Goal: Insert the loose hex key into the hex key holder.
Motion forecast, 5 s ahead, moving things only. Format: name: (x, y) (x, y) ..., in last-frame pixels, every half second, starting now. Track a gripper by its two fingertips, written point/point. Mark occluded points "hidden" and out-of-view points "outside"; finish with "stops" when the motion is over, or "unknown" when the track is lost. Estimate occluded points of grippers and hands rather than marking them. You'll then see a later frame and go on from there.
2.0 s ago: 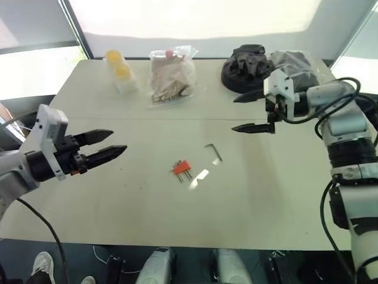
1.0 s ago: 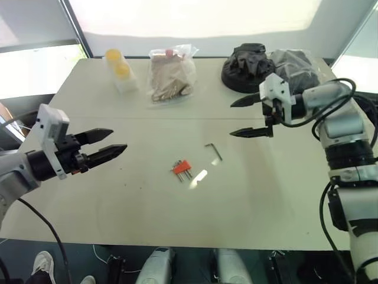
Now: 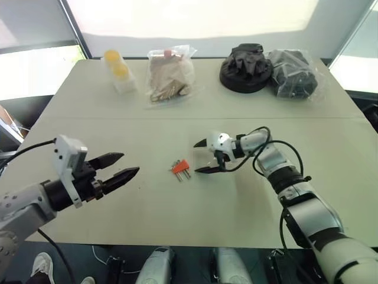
orange hex key holder: (181, 169) (179, 170) (178, 170) (177, 170) (181, 134) (172, 110) (162, 111) (160, 116) (160, 119) (160, 122) (160, 125)
silver hex key: hidden hidden hidden hidden (215, 151) (210, 150) stops
left gripper: (124, 154)/(139, 167) (122, 152)/(138, 166) (126, 150)/(142, 164) (125, 150)/(142, 163) (126, 138)/(142, 150) (138, 103)/(151, 116) (149, 104)/(162, 119) (154, 110)/(163, 119) (159, 113)/(165, 119) (162, 112)/(168, 120) (165, 111)/(171, 120)
right gripper: (193, 147)/(194, 170) (183, 156)/(183, 180) (181, 152)/(181, 176) (181, 163)/(182, 173) (185, 127)/(183, 138) (178, 101)/(177, 114) (168, 101)/(170, 115) (165, 105)/(167, 119) (164, 108)/(168, 122) (164, 112)/(167, 125) (164, 115)/(167, 128)

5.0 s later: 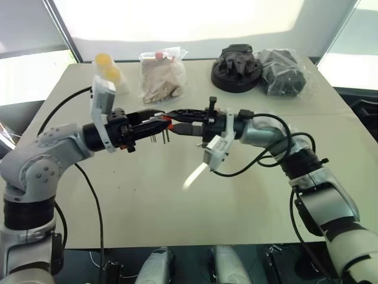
orange hex key holder: (160, 125) (160, 124) (159, 123) (157, 123) (149, 125) (141, 127) (139, 126) (139, 126) (141, 121) (148, 110) (153, 106)
silver hex key: (207, 150) (207, 150) (207, 150) (207, 150) (209, 150) (210, 150) (210, 150) (211, 149) (205, 119) (190, 47) (176, 54)
left gripper: (165, 111)/(171, 120) (165, 114)/(170, 121) (164, 116)/(169, 121) (163, 118)/(167, 122) (154, 120)/(159, 125) (146, 123)/(150, 128) (144, 122)/(149, 127) (144, 122)/(149, 127) (146, 117)/(151, 122) (154, 105)/(158, 110) (159, 102)/(164, 106)
right gripper: (164, 115)/(167, 128) (164, 113)/(167, 127) (164, 112)/(167, 126) (167, 111)/(169, 125) (184, 113)/(177, 128) (200, 115)/(185, 130) (199, 145)/(191, 153) (202, 145)/(199, 150) (202, 110)/(201, 113) (194, 26)/(189, 29) (179, 31)/(174, 35)

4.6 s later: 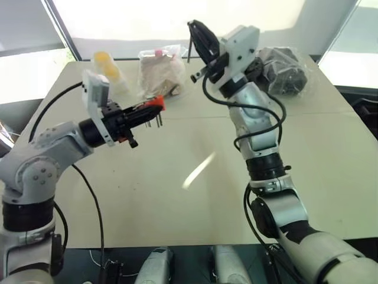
orange hex key holder: (152, 107) (154, 106) (155, 105) (155, 105) (155, 104) (155, 105) (156, 106) (157, 107) (170, 117) (205, 138) (206, 154)
silver hex key: (190, 42) (173, 57) (160, 69) (161, 71) (161, 73) (161, 75) (164, 87) (166, 98) (180, 117) (213, 139) (213, 154)
left gripper: (158, 103)/(163, 107) (159, 102)/(164, 106) (160, 101)/(165, 105) (161, 101)/(165, 105) (161, 101)/(165, 105) (161, 101)/(165, 105) (161, 102)/(166, 106) (162, 102)/(166, 106) (175, 113)/(179, 117) (209, 136)/(213, 139) (205, 150)/(211, 154)
right gripper: (194, 20)/(189, 23) (175, 34)/(171, 39) (160, 45)/(156, 51) (160, 48)/(156, 54) (159, 50)/(156, 56) (159, 51)/(156, 57) (177, 67)/(169, 77) (194, 82)/(181, 97) (222, 97)/(206, 113) (230, 90)/(213, 106) (230, 90)/(213, 106)

